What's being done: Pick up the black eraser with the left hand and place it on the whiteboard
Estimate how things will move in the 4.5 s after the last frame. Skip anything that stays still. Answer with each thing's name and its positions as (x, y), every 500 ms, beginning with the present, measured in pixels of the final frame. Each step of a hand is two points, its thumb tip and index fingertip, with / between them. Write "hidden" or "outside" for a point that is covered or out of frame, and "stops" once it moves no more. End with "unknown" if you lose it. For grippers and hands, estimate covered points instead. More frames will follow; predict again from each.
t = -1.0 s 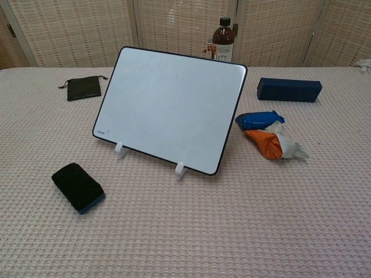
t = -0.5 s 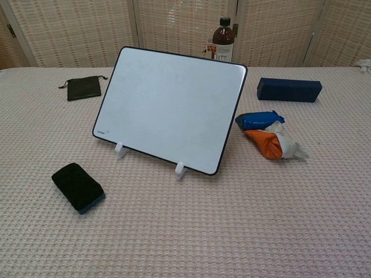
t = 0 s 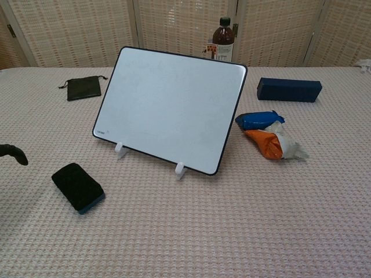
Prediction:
black eraser with blue base: (78, 188) (78, 188) (78, 188) (72, 191) (92, 142) (137, 103) (155, 99) (161, 97) stops
left robot hand: (0, 200)/(26, 164) (27, 198)/(69, 162) (49, 197)/(92, 164) (60, 197)/(84, 178) (82, 153)/(98, 128) (131, 116)/(139, 88) (149, 111)/(159, 80) (151, 111)/(167, 54) (139, 115)/(155, 50) outside

